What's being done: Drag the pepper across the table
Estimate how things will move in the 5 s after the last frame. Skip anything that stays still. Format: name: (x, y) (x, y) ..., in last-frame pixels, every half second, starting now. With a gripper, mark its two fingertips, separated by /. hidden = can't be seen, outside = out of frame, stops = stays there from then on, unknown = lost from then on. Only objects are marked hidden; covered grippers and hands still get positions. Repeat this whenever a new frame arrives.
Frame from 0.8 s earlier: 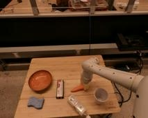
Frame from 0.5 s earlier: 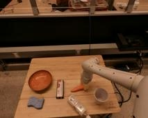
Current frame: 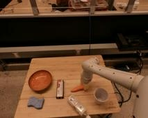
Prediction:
orange pepper: (79, 88) (79, 88) (79, 88) (79, 88) (87, 87) (98, 84) (106, 81) (102, 78) (94, 74) (89, 73) (83, 72)
robot's right gripper: (83, 85)/(82, 84) (83, 85)/(82, 84) (83, 85)/(82, 84) (83, 85)/(82, 84) (89, 83)/(89, 82) (105, 80)/(104, 80) (113, 79)/(112, 78) (106, 75)/(106, 74) (98, 71)/(98, 71) (94, 69)/(93, 69) (87, 69)/(87, 69)

